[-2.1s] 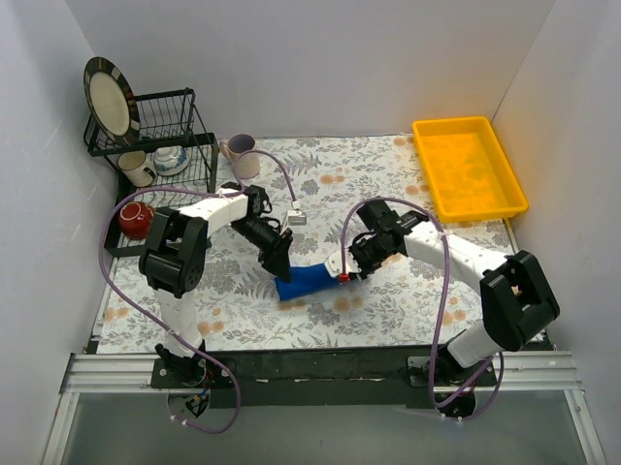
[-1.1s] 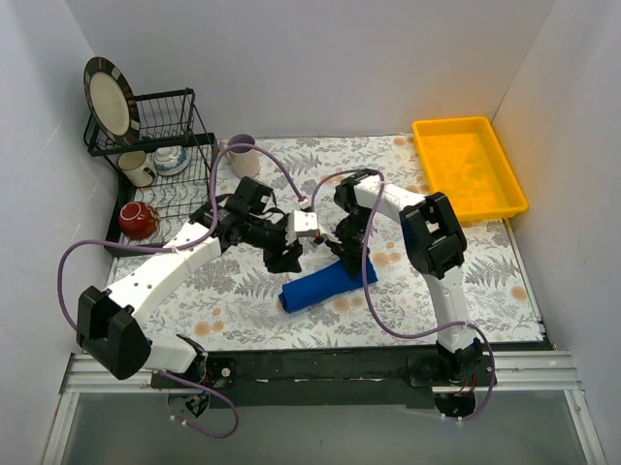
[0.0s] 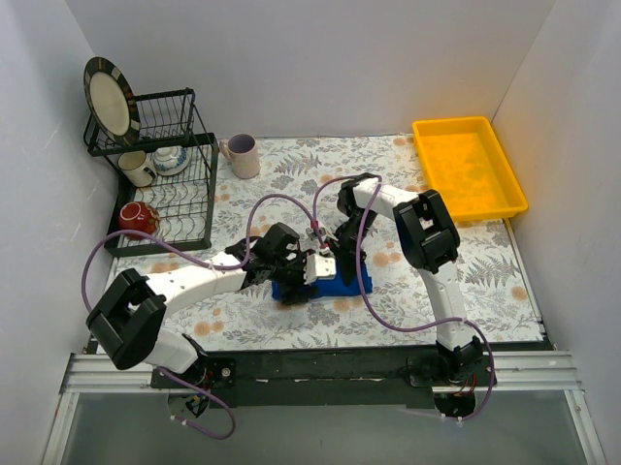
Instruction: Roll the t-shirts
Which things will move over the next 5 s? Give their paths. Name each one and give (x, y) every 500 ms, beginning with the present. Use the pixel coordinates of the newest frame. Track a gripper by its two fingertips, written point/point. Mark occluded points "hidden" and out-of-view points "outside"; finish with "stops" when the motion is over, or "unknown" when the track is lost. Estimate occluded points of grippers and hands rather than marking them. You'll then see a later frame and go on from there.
rolled blue t-shirt: (322, 284) (325, 277) (327, 270) (328, 265) (328, 280) (327, 284) (326, 286) (326, 288) (326, 288) (333, 280) (360, 249)
robot's left gripper: (307, 280)/(309, 300) (304, 277)/(305, 299) (309, 274)/(308, 291) (310, 270)/(309, 280) (311, 284)/(310, 290) (310, 287)/(309, 293) (309, 290)/(308, 296) (309, 290)/(308, 296) (309, 289)/(309, 295) (306, 276)/(308, 284) (273, 181)/(282, 192)
robot's right gripper: (344, 284)/(342, 282) (343, 285)/(341, 283) (353, 267)/(349, 252) (357, 258)/(356, 232) (346, 280)/(337, 249) (350, 289)/(347, 255) (338, 297)/(332, 264) (332, 305)/(324, 274) (328, 300)/(322, 275) (327, 290)/(324, 280) (364, 250)/(364, 240)

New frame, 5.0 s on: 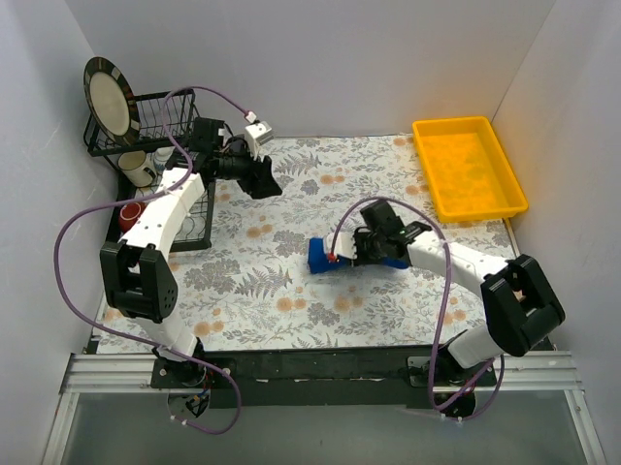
rolled blue t-shirt: (356, 255) (412, 174) (450, 139) (464, 138) (463, 140) (454, 146) (447, 157) (444, 165) (444, 169) stops
robot's left gripper: (275, 181)/(283, 192) (269, 203)/(278, 211) (268, 215)/(277, 223) (268, 229)/(277, 235) (269, 229)/(278, 234) (274, 232)/(283, 237) (277, 233)/(286, 238) (279, 233)/(287, 239) (280, 231)/(288, 237) (287, 238)/(294, 244) (288, 238)/(295, 245)
robot's right gripper: (361, 256)/(360, 245) (421, 174)/(426, 166) (454, 147)/(461, 140) (463, 148)/(469, 140) (462, 149)/(468, 141) (454, 159)/(460, 152) (444, 156)/(452, 150) (441, 162)/(449, 158) (439, 167)/(449, 162) (436, 168)/(454, 159) (447, 155)/(466, 146)

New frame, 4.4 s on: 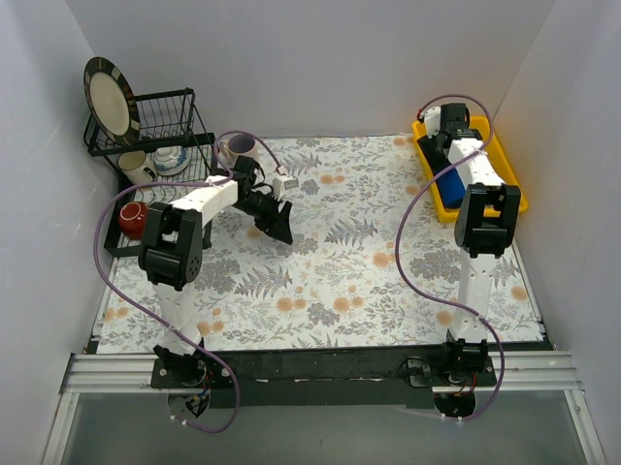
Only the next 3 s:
robot's left gripper: (286, 236)/(293, 242) (288, 238)/(295, 244) (287, 241)/(293, 247) (287, 241)/(293, 246) (287, 240)/(294, 246) (289, 230)/(296, 236) (284, 207)/(299, 226)
robot's right gripper: (437, 166)/(454, 157) (441, 161)/(460, 152) (467, 158)/(475, 155) (460, 177)/(467, 174) (454, 180)/(461, 177) (454, 184)/(474, 175) (409, 183)/(436, 164)

